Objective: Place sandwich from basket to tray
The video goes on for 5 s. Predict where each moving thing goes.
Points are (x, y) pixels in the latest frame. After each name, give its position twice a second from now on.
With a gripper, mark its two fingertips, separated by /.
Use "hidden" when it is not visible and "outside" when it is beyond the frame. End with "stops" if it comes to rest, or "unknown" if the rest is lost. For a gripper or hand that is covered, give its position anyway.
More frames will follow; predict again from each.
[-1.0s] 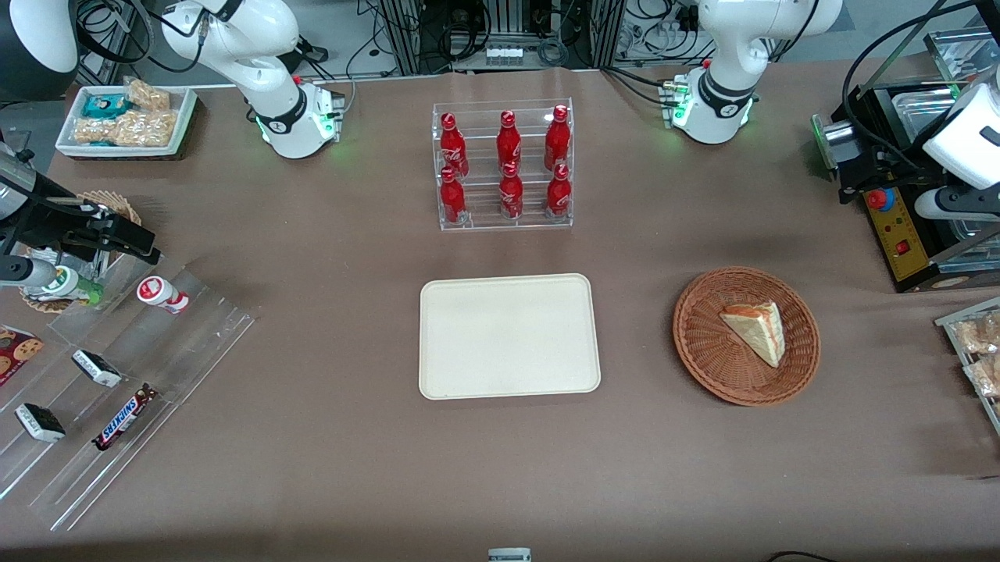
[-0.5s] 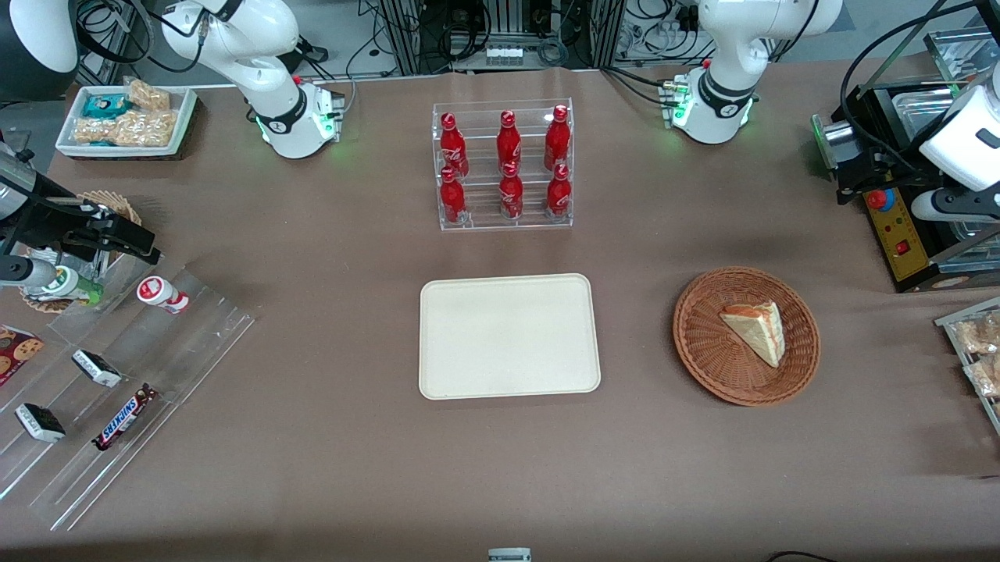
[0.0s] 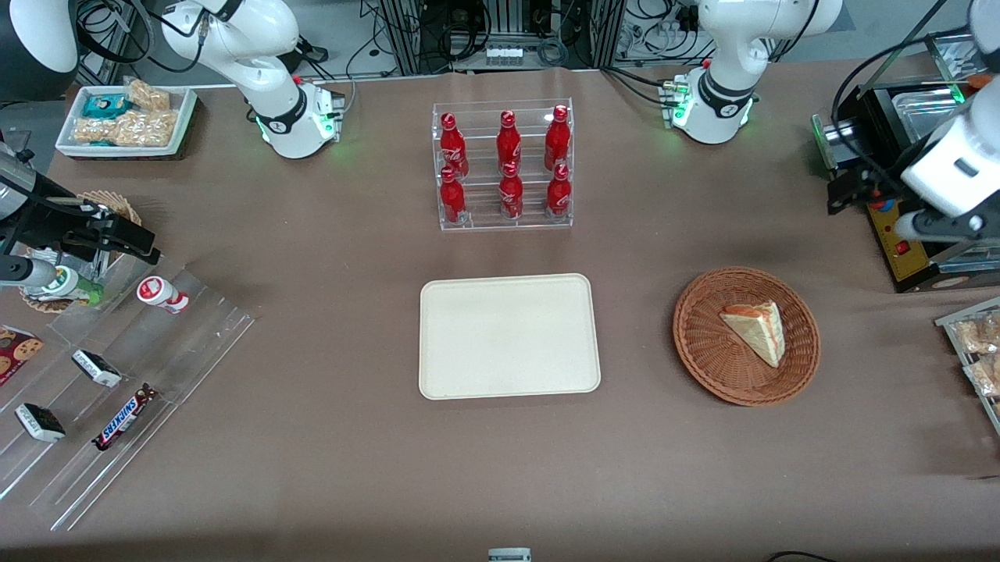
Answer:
triangular sandwich: (758, 331) (758, 331) (758, 331) (758, 331) (758, 331) (709, 336) (654, 342) (597, 343) (539, 344) (511, 345) (511, 345)
gripper: (834, 208)/(898, 210) (788, 277)/(841, 277) (762, 312)/(804, 298) (764, 331)/(786, 298) (754, 332)/(767, 307) (757, 324)/(762, 317) (643, 329)/(650, 325) (540, 327)/(547, 326) (508, 325)/(515, 324) (498, 335)/(522, 329) (514, 312)/(563, 296)

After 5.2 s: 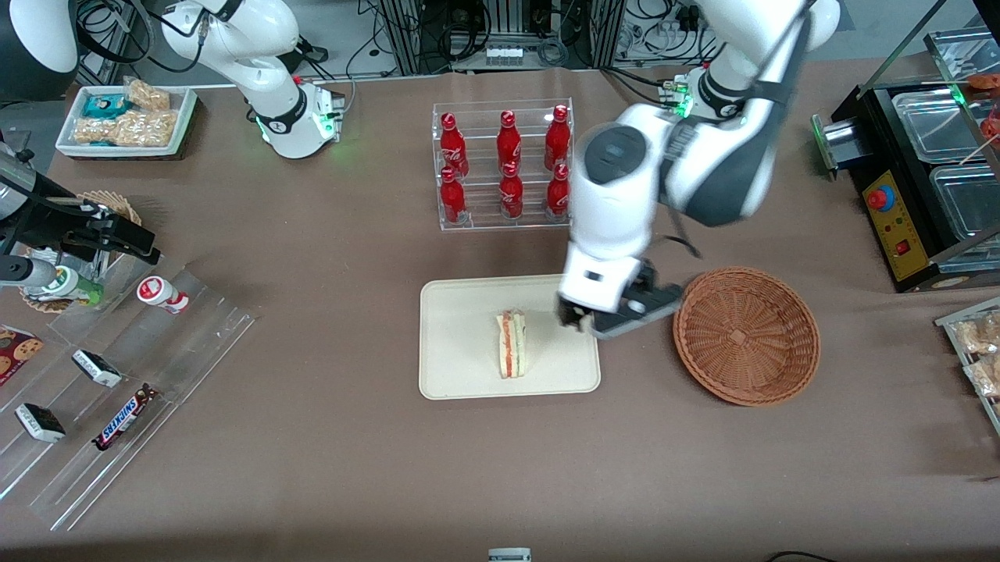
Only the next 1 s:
gripper: (580, 327)/(629, 306) (711, 309)/(765, 298) (793, 245)/(855, 244)

